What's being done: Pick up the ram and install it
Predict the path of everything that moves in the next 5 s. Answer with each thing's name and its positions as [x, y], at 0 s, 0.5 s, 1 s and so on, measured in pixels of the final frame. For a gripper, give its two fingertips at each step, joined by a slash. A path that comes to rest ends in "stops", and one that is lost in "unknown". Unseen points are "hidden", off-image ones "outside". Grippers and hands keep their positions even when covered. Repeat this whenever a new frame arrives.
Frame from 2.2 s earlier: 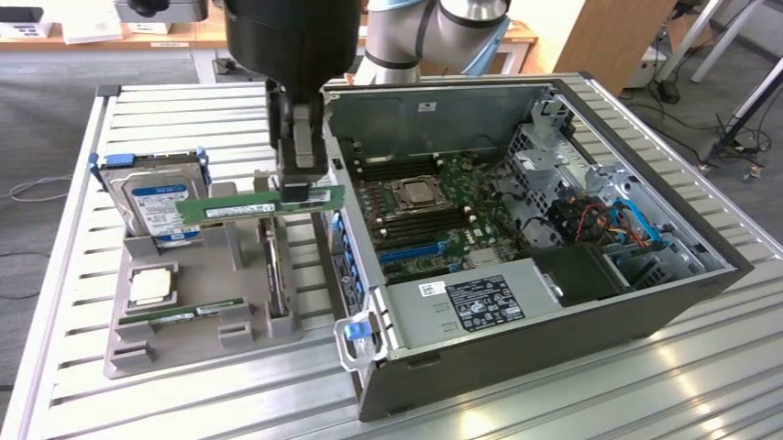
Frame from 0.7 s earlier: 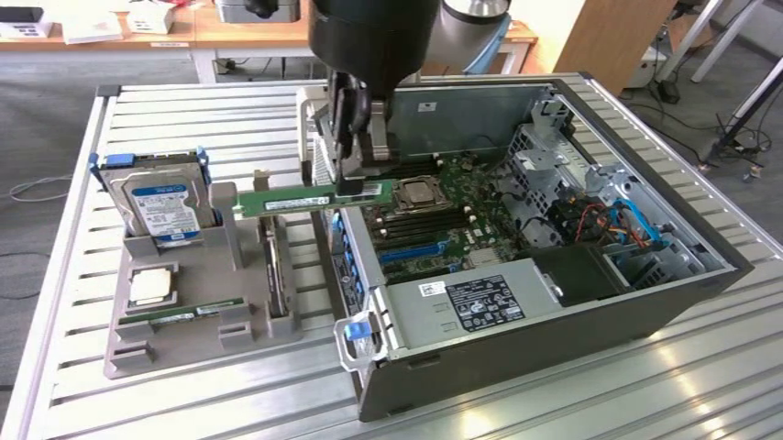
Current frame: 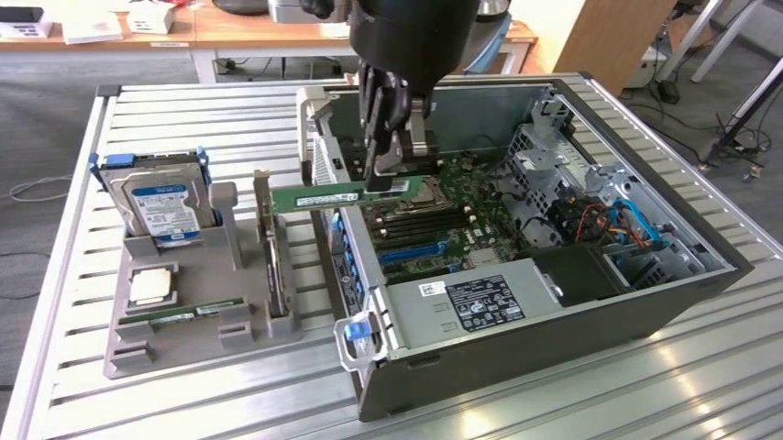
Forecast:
green RAM stick: [346, 194] [365, 192] [379, 191] [395, 189] [411, 186] [426, 185] [440, 183] [453, 181] [467, 180] [477, 179] [486, 178]
black two-finger gripper: [378, 192]/[377, 186] [395, 190]/[394, 184] [410, 188]/[409, 182] [425, 186]/[424, 180] [441, 184]/[440, 178] [455, 182]/[454, 176] [468, 180]/[467, 174] [482, 178]/[481, 173] [495, 176]/[494, 171] [505, 175]/[504, 170] [514, 174]/[513, 169]

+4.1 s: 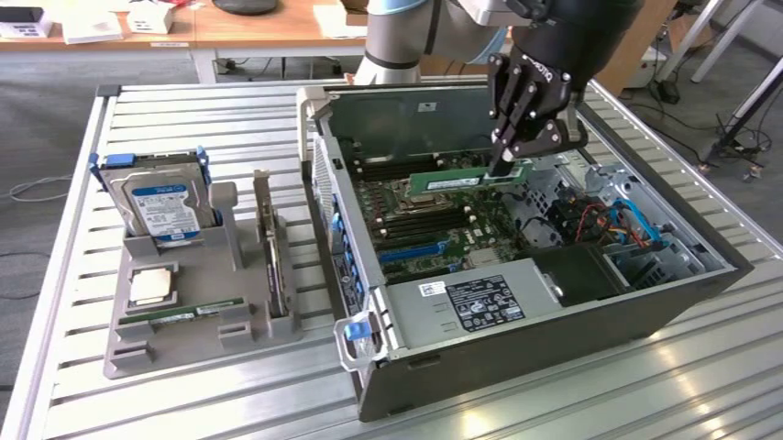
green RAM stick: [470, 180] [479, 179] [488, 178] [497, 177] [501, 174] [497, 169] [494, 164] [490, 159] [486, 153] [480, 145] [476, 139]
black two-finger gripper: [498, 176]/[497, 171] [507, 175]/[506, 170] [516, 174]/[514, 169] [525, 173]/[523, 168] [529, 170]/[527, 165] [525, 165]/[523, 160] [521, 160]/[519, 155] [517, 155]/[515, 150] [513, 149]/[511, 144] [507, 141]/[505, 136] [501, 135]/[500, 130]

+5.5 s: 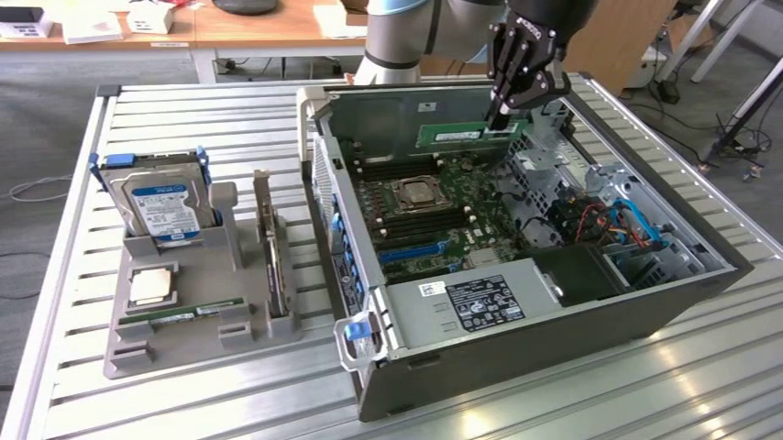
black two-finger gripper: [497, 131]/[495, 126] [494, 127]/[493, 122] [492, 125]/[490, 120] [490, 125]/[489, 120] [489, 125]/[487, 120] [487, 125]/[486, 120] [485, 128]/[484, 123] [484, 132]/[483, 127] [483, 135]/[482, 130] stops

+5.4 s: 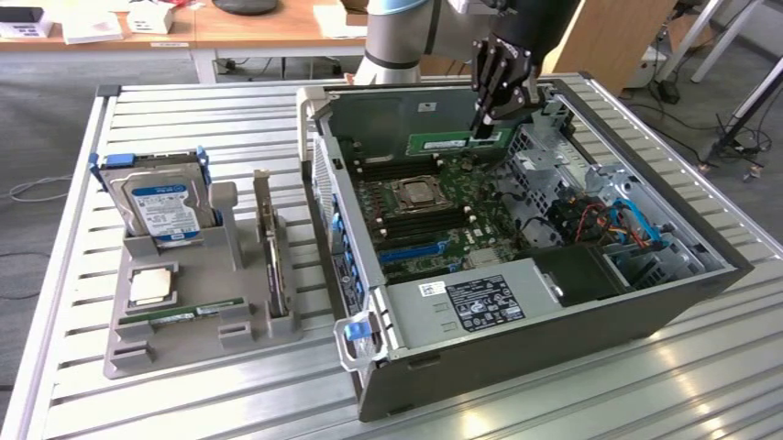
green RAM stick: [459, 142] [458, 144] [457, 147] [456, 151] [454, 154] [453, 158] [451, 161] [451, 166] [450, 169] [449, 173] [448, 176]
black two-finger gripper: [482, 139]/[481, 134] [481, 142]/[480, 137] [480, 144]/[479, 140] [479, 148]/[478, 143] [477, 152]/[476, 147] [475, 155]/[474, 150] [474, 160]/[473, 155] [473, 163]/[472, 159] [471, 167]/[470, 162] [470, 170]/[469, 165] [469, 174]/[468, 169]

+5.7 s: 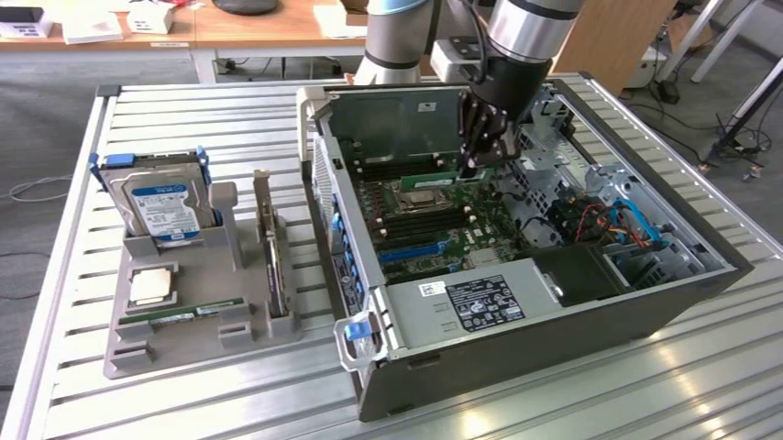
green RAM stick: [447, 181] [446, 184] [445, 187] [444, 189] [444, 191] [443, 194] stops
black two-finger gripper: [467, 178]/[466, 174] [466, 182]/[465, 177] [465, 184]/[463, 179] [464, 187]/[463, 182] [463, 189]/[462, 184] [463, 191]/[461, 187] stops

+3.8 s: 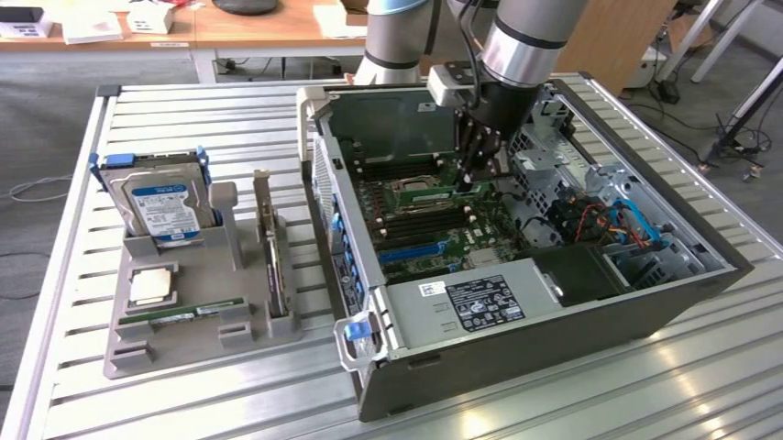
green RAM stick: [443, 194] [443, 197] [442, 199] [441, 201] [440, 203] [440, 204] stops
black two-finger gripper: [464, 192]/[462, 187] [463, 193]/[462, 189] [462, 195]/[461, 190] [461, 197]/[460, 193] [460, 199]/[459, 194] [459, 200]/[458, 195] [458, 201]/[457, 196] stops

